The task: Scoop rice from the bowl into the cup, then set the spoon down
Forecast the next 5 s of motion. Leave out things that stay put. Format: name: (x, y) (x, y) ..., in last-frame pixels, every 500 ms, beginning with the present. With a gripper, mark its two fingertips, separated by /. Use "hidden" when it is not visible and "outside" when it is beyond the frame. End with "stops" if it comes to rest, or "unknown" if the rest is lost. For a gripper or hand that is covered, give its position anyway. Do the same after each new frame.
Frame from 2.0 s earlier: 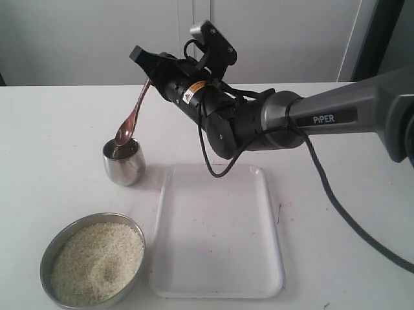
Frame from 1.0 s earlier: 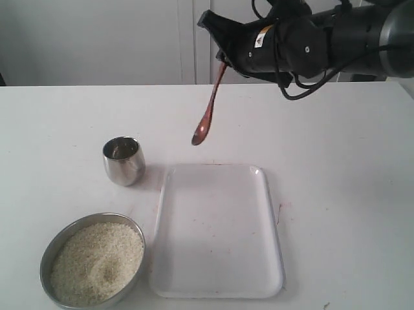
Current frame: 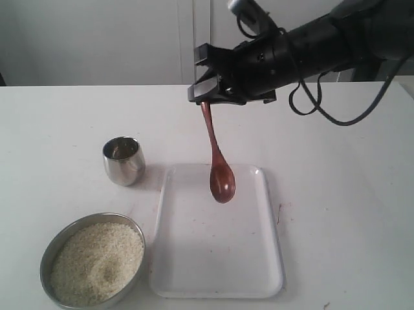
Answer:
brown wooden spoon: (218, 156) (214, 175) (213, 200) (224, 210) (227, 215) (230, 223) (232, 228) stops
robot's right gripper: (191, 96)/(196, 98) (188, 119)/(191, 124) (190, 148)/(193, 151) (202, 162)/(206, 165) (212, 170)/(216, 173) (201, 187)/(205, 189) (204, 183)/(209, 184) (206, 185)/(211, 186) (203, 182)/(218, 185) (209, 107)/(210, 107) (224, 50)/(224, 50)

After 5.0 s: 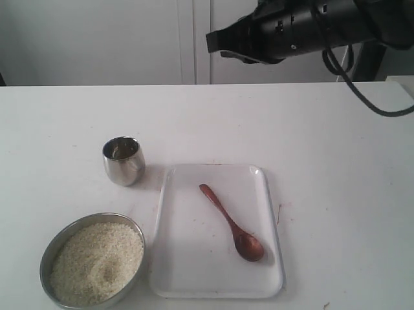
robot's right gripper: (224, 50)/(224, 50) (279, 61)/(279, 61) (280, 55)/(280, 55) (224, 146)/(225, 145) (282, 251)/(282, 251) (314, 293)/(314, 293) (328, 291)/(328, 290) (326, 296)/(326, 296) (326, 296)/(326, 296) (365, 251)/(365, 250) outside

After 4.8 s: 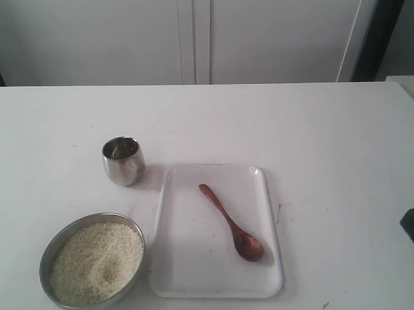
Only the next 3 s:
robot's right gripper: (405, 218)/(405, 218) outside stops

